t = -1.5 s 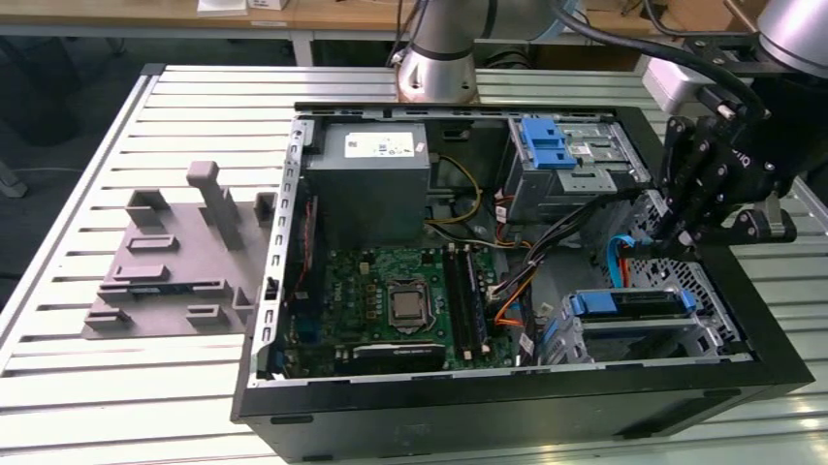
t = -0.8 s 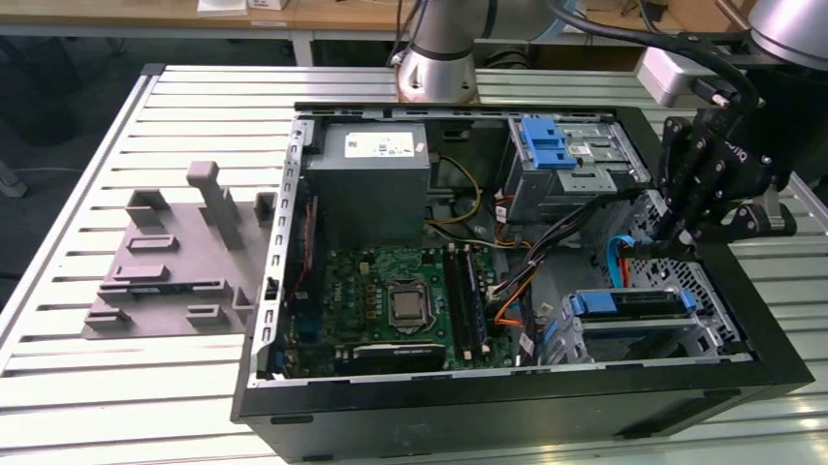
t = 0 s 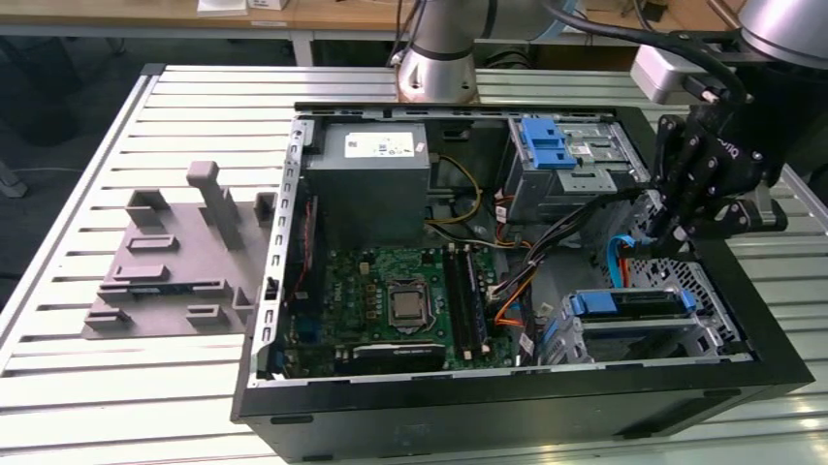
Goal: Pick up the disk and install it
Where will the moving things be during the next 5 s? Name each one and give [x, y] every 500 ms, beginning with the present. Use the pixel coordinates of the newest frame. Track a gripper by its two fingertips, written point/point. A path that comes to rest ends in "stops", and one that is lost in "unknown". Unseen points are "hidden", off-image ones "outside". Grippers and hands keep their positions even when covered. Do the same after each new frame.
gripper: [659, 236]/[665, 247] [657, 237]/[664, 249] [656, 238]/[663, 250] [657, 240]/[664, 251] [659, 243]/[662, 249] [659, 243]/[662, 248] [660, 247]/[663, 252] [663, 255]/[666, 261] [662, 261]/[665, 266] [658, 265]/[661, 270] [656, 271]/[659, 277]

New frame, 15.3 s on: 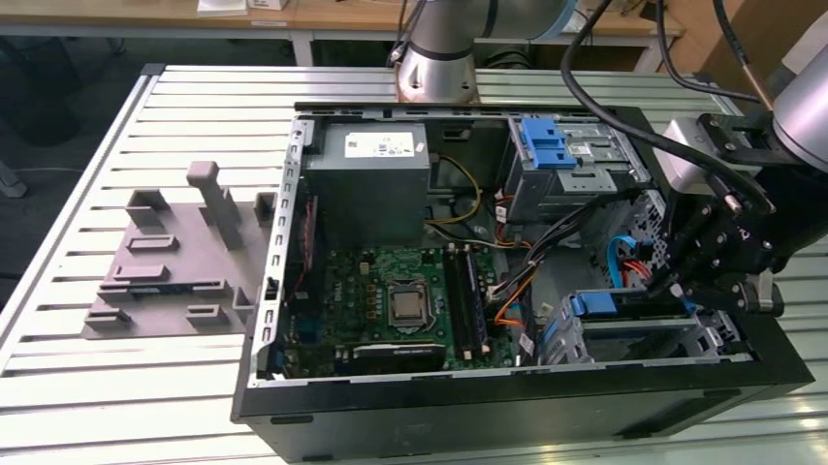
gripper: [658, 290]/[661, 296] [658, 289]/[661, 296] [659, 283]/[665, 297] [662, 281]/[667, 293] [665, 286]/[665, 287] [665, 286]/[665, 286] [665, 286]/[666, 286] [666, 286]/[666, 286] [663, 286]/[663, 287] [668, 280]/[668, 281] [674, 272]/[674, 272]

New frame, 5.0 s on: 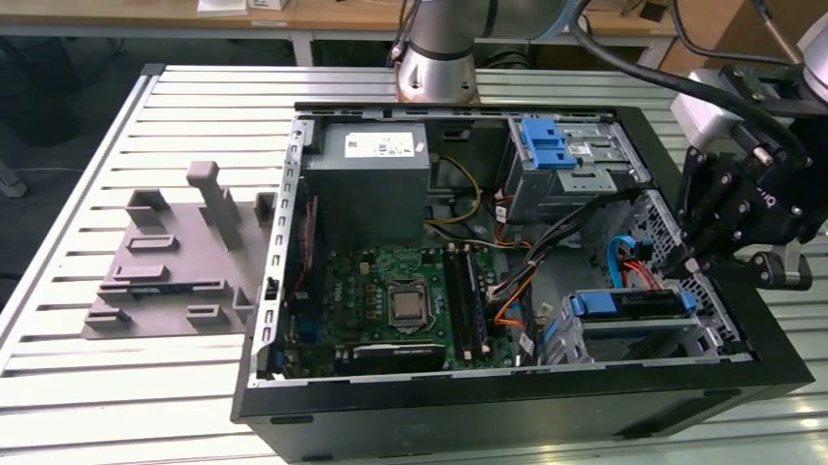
gripper: [674, 272]/[674, 272] [670, 270]/[670, 271] [660, 270]/[660, 270] [658, 265]/[658, 265] [655, 258]/[656, 259] [652, 257]/[653, 257] [650, 251]/[653, 258] [647, 242]/[650, 249] [647, 233]/[653, 248] [645, 231]/[651, 245] [641, 232]/[647, 246]

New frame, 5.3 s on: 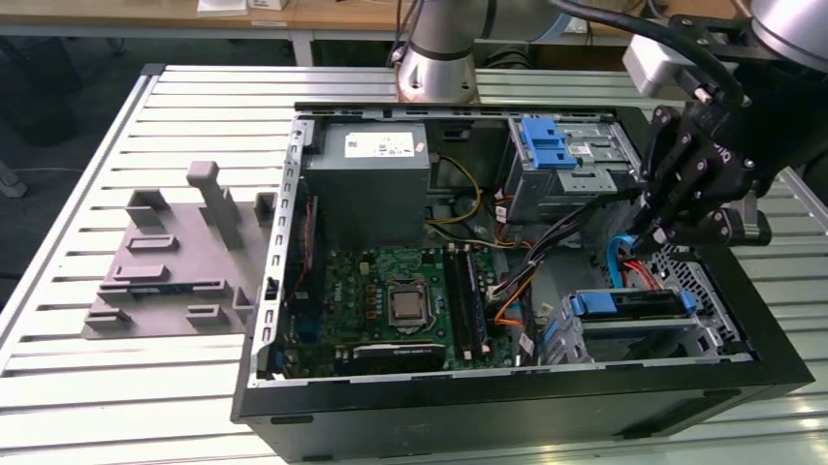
gripper: [639, 233]/[645, 247] [637, 239]/[643, 252] [637, 244]/[642, 258] [638, 248]/[640, 255] [638, 252]/[639, 253] [639, 254]/[641, 257] [639, 255]/[643, 264] [639, 253]/[645, 268] [639, 255]/[649, 276] stops

